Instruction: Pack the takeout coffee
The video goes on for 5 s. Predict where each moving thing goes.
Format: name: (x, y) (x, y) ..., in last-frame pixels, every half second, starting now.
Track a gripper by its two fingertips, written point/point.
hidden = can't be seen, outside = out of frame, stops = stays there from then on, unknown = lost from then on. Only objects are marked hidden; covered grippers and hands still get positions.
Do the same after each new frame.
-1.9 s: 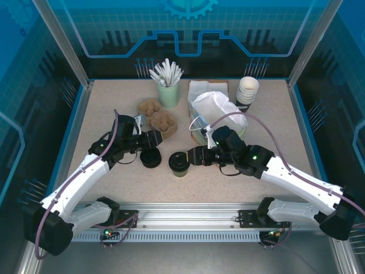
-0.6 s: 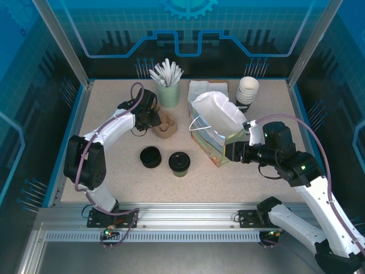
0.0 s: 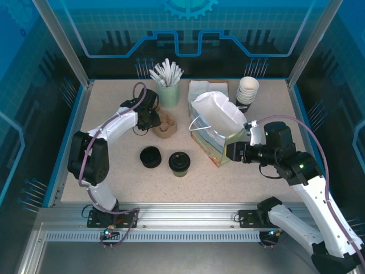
brown pulp cup carrier: (157, 118) (157, 118) (157, 117) (157, 117) (159, 116) (157, 118) (155, 119) (154, 119) (153, 117) (153, 114) (149, 99)
stack of pulp cup carriers: (157, 120) (157, 120) (157, 120) (157, 119) (159, 118) (157, 121) (155, 122) (153, 123) (152, 124) stops
robot's left gripper: (149, 126)/(156, 123) (151, 126)/(156, 125) (151, 126)/(156, 124) (151, 125)/(156, 123) (154, 124)/(156, 123) (154, 121)/(155, 121) (150, 123)/(150, 123) (146, 128)/(146, 128) (148, 121)/(148, 121) (148, 118)/(148, 118) (144, 110)/(144, 110)

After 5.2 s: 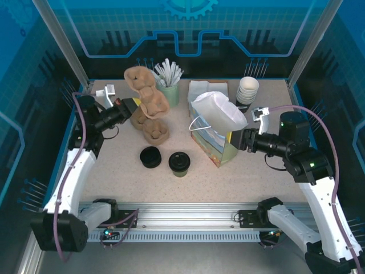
brown pulp cup carrier: (147, 92) (173, 92) (187, 96) (192, 96) (194, 95) (201, 102) (202, 115) (199, 125) (199, 128) stops
robot's left gripper: (140, 102)/(140, 102) (160, 104)/(160, 104) (173, 108)/(173, 108) (175, 108)/(175, 108) (177, 107)/(177, 108) (171, 102)/(174, 107) (184, 111)/(190, 124) (197, 122)/(202, 138) (198, 121)/(202, 135) (200, 121)/(204, 135) (201, 122)/(204, 135)
robot's right gripper: (228, 134)/(234, 134) (218, 118)/(222, 115) (211, 119)/(214, 114) (209, 119)/(211, 115) (209, 117)/(209, 117) (217, 118)/(217, 118) (217, 132)/(217, 132) (214, 141)/(215, 140) stops

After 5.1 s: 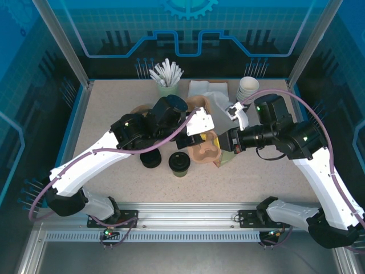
brown pulp cup carrier: (201, 129) (201, 124) (200, 108) (198, 99) (200, 100) (204, 101) (208, 106) (210, 115) (213, 124) (215, 130) (214, 133)
green paper bag: (218, 129) (218, 129) (218, 129) (218, 129) (218, 129) (218, 129) (218, 130) (221, 134) (223, 137) (223, 140) (221, 142)
robot's left gripper: (201, 123)/(204, 135) (200, 119)/(204, 131) (197, 100)/(205, 108) (196, 93)/(204, 99) (198, 94)/(206, 100) (202, 95)/(210, 101) (206, 99)/(213, 105) (211, 111)/(217, 117) (214, 123)/(219, 129) (218, 126)/(222, 132) (216, 129)/(220, 136)
robot's right gripper: (215, 143)/(217, 142) (231, 136)/(236, 133) (240, 112)/(248, 111) (234, 106)/(243, 104) (233, 108)/(240, 106) (232, 110)/(238, 108) (236, 111)/(236, 111) (240, 117)/(240, 117) (240, 124)/(240, 124) (238, 126)/(238, 126) (237, 127)/(237, 127)

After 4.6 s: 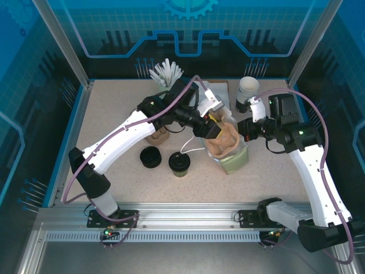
brown pulp cup carrier: (215, 131) (213, 134) (213, 136) (212, 136) (211, 137) (210, 138) (212, 140) (214, 142) (216, 144) (219, 145) (221, 147)
green paper bag: (222, 140) (221, 143) (220, 145) (219, 146) (218, 148) (217, 149) (218, 151) (220, 152) (221, 152) stops
robot's left gripper: (218, 126)/(222, 133) (215, 131)/(219, 138) (215, 132)/(219, 139) (214, 132)/(218, 139) (214, 134)/(218, 141) (210, 134)/(214, 141) (211, 137)/(215, 144) (214, 139)/(218, 145) (216, 141)/(219, 147) (218, 143)/(221, 151) (220, 147)/(223, 155)
robot's right gripper: (238, 126)/(238, 126) (236, 127)/(237, 127) (235, 131)/(235, 131) (234, 133)/(235, 133) (233, 136)/(233, 136) (231, 137)/(232, 137) (230, 142)/(231, 142) (232, 142)/(232, 142) (233, 142)/(233, 142) (236, 142)/(236, 142) (240, 141)/(240, 141)

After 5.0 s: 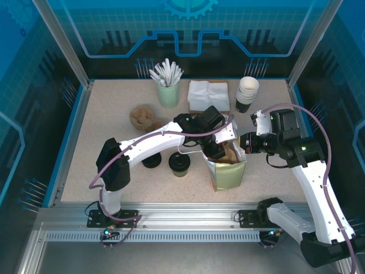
brown pulp cup carrier: (221, 147) (223, 147) (221, 148) (220, 158) (224, 162) (224, 162) (226, 158) (228, 155) (230, 150) (233, 150) (234, 158)
green paper bag: (223, 152) (225, 152) (225, 152) (226, 152) (228, 152) (228, 152) (230, 152) (233, 151) (235, 152) (236, 154) (232, 154)
robot's left gripper: (220, 147)/(223, 155) (222, 146)/(224, 155) (221, 142)/(226, 157) (221, 131)/(227, 148) (211, 119)/(220, 138) (199, 128)/(208, 147) (196, 129)/(205, 148) (193, 128)/(203, 147) (191, 131)/(201, 149) (193, 131)/(203, 149) (209, 134)/(218, 145)
robot's right gripper: (240, 141)/(240, 141) (242, 142)/(242, 142) (243, 141)/(243, 141) (242, 141)/(245, 141) (244, 129)/(255, 128) (237, 124)/(248, 123) (234, 125)/(239, 125) (238, 121)/(238, 121) (244, 123)/(244, 123) (247, 124)/(248, 124) (250, 126)/(250, 127)

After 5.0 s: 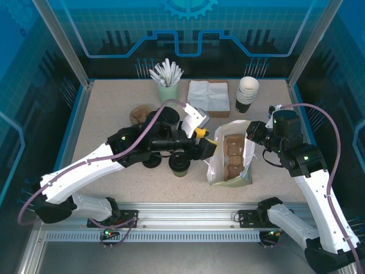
brown pulp cup carrier: (234, 158) (231, 158) (230, 158) (229, 159) (227, 160) (226, 160) (225, 161) (224, 162) stops
green paper bag: (232, 154) (229, 155) (227, 156) (227, 158) (225, 160) (225, 159) (223, 158) stops
robot's left gripper: (209, 134)/(218, 145) (226, 137)/(235, 142) (221, 148)/(228, 152) (218, 151)/(225, 154) (221, 154)/(229, 157) (218, 158)/(225, 161) (218, 162)/(226, 164) (220, 163)/(227, 165) (219, 164)/(226, 166) (219, 162)/(226, 164) (217, 163)/(224, 165)
robot's right gripper: (250, 126)/(250, 127) (249, 128)/(250, 128) (249, 129)/(250, 130) (249, 132)/(249, 132) (247, 132)/(247, 133) (247, 133)/(248, 133) (243, 134)/(244, 135) (240, 134)/(240, 134) stops

